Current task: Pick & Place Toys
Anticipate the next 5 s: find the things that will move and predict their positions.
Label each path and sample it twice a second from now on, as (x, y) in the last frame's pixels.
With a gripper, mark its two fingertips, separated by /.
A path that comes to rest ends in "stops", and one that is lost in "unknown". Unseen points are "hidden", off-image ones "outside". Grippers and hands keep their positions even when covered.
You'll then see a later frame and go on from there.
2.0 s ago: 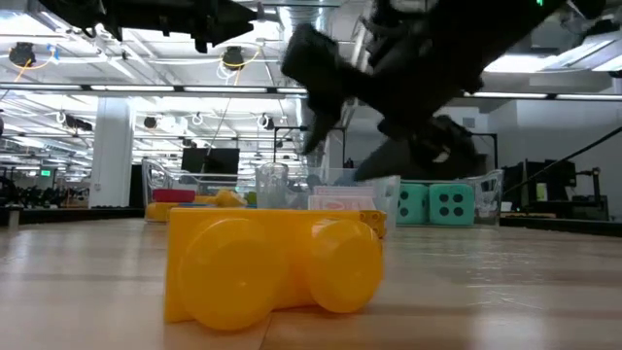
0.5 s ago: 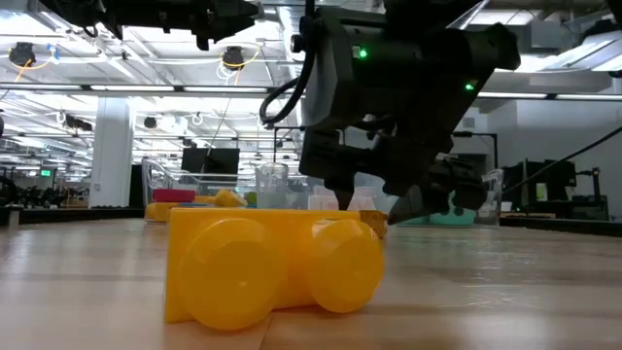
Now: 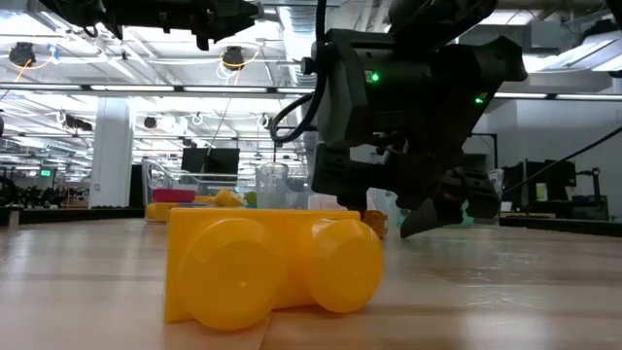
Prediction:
small orange-yellow toy block: (371, 225) (377, 225) (377, 225) (392, 163) hidden hidden hidden hidden hidden hidden hidden
robot's left gripper: (254, 22)/(258, 11) (254, 22)/(258, 11) (254, 22)/(258, 12) (255, 24)/(258, 14) (259, 24)/(255, 19) outside outside outside outside outside outside
robot's right gripper: (354, 224)/(399, 232) (360, 225)/(392, 230) (362, 225)/(383, 229) (372, 210)/(396, 215) (397, 34)/(416, 48) outside outside outside outside outside outside

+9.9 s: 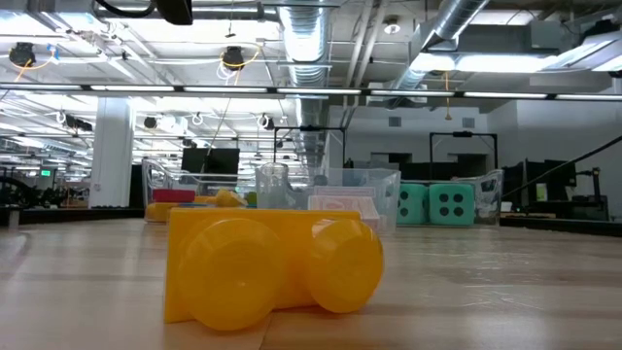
small orange-yellow toy block: hidden hidden (217, 72) hidden hidden hidden (202, 196) hidden hidden hidden hidden
robot's left gripper: outside outside (223, 85)/(232, 93) (218, 135)/(227, 138) (207, 153)/(216, 156) (207, 157)/(216, 161) (206, 157)/(217, 161) (206, 157)/(217, 161) (208, 152)/(219, 156) (212, 138)/(224, 141) (212, 136)/(224, 138)
robot's right gripper: outside outside/(310, 8) outside/(326, 20) (318, 14)/(334, 34) (320, 12)/(336, 34) (320, 12)/(336, 34) (321, 14)/(337, 35) (321, 14)/(337, 35) (382, 10)/(380, 42) outside outside

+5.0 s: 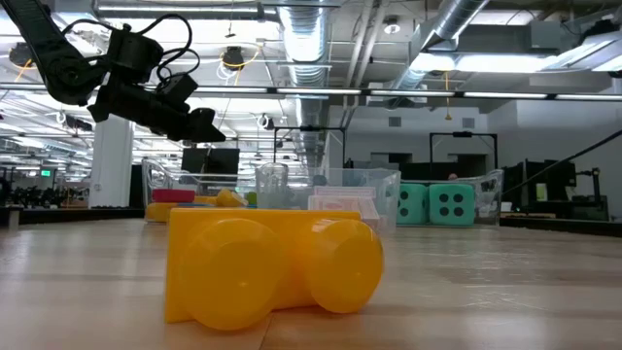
green toy block: hidden hidden hidden hidden (592, 134) (463, 67) (374, 14) (322, 6) (300, 1) (292, 0) (284, 0)
robot's left gripper: (212, 136)/(224, 138) (213, 136)/(225, 137) (214, 135)/(226, 137) (214, 135)/(226, 137) (216, 135)/(227, 136) (249, 102)/(251, 105) (268, 33)/(263, 38) outside outside outside outside
robot's right gripper: outside outside outside outside (565, 148)/(526, 143) (366, 96)/(366, 87) (360, 22)/(364, 19) outside outside outside outside

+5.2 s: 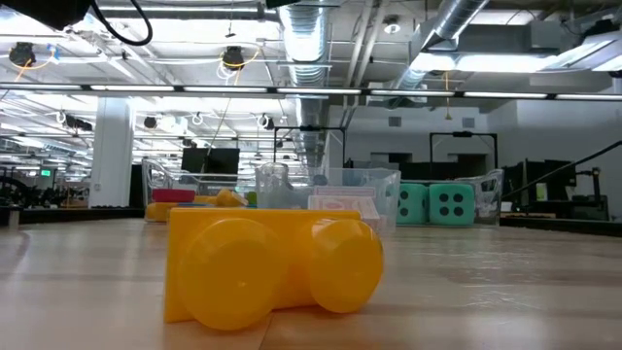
green toy block: (281, 0) (280, 0) (280, 1) (279, 19) (273, 92) (231, 146) (250, 150) (253, 176) (253, 176) (249, 179) (247, 179)
robot's left gripper: outside outside outside outside (289, 76)/(289, 82) (244, 129)/(249, 131) (254, 135)/(258, 133) (261, 163)/(265, 163) stops

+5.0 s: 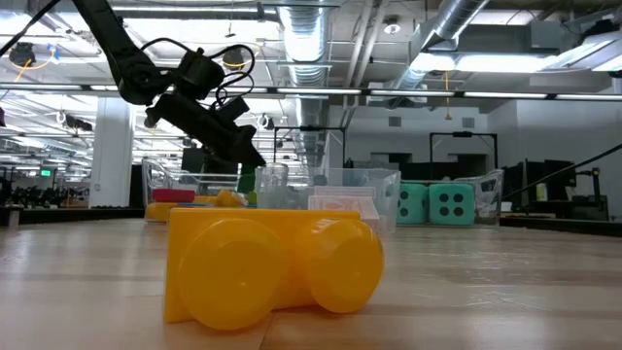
green toy block: (247, 179) (244, 189) stops
robot's left gripper: (257, 164)/(264, 165) (258, 161)/(267, 162) (284, 85)/(283, 80) outside outside outside stops
robot's right gripper: outside outside outside outside outside (588, 62)/(524, 100) outside outside outside outside outside

